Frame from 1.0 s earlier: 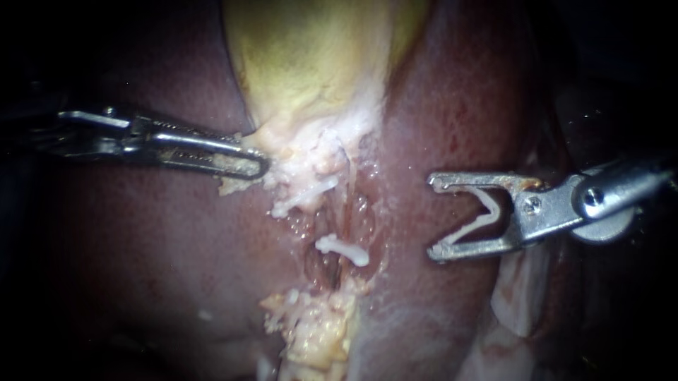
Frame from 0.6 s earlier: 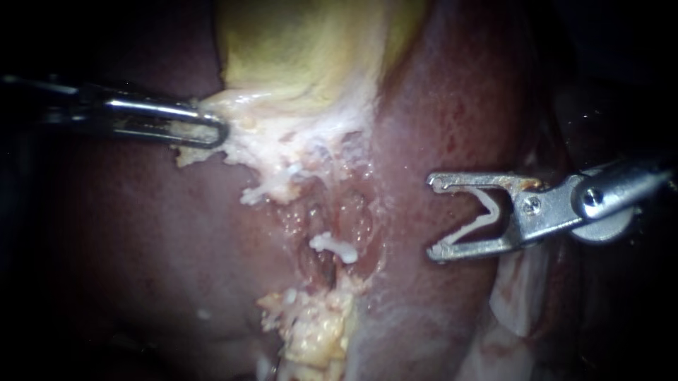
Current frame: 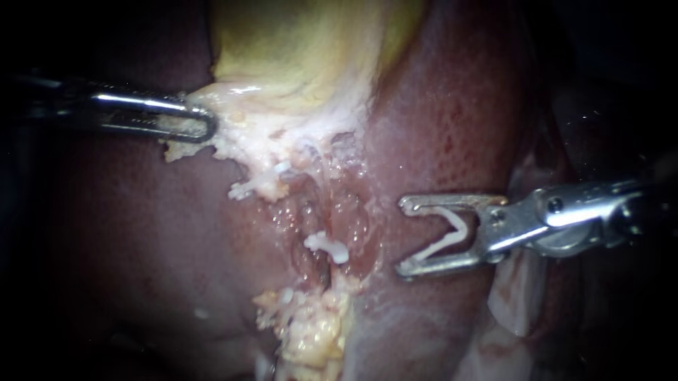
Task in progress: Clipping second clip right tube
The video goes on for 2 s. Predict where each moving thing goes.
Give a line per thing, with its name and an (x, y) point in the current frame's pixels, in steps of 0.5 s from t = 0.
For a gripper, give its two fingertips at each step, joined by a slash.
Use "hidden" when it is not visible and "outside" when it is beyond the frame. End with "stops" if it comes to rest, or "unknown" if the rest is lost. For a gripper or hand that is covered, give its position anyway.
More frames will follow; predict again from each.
white surgical clip: (440, 231) (383, 220) (345, 224) (341, 237) (337, 249)
right gripper: (402, 204)/(398, 272) (354, 197)/(339, 252) (306, 203)/(303, 252) (303, 218)/(300, 266) (300, 232)/(296, 280)

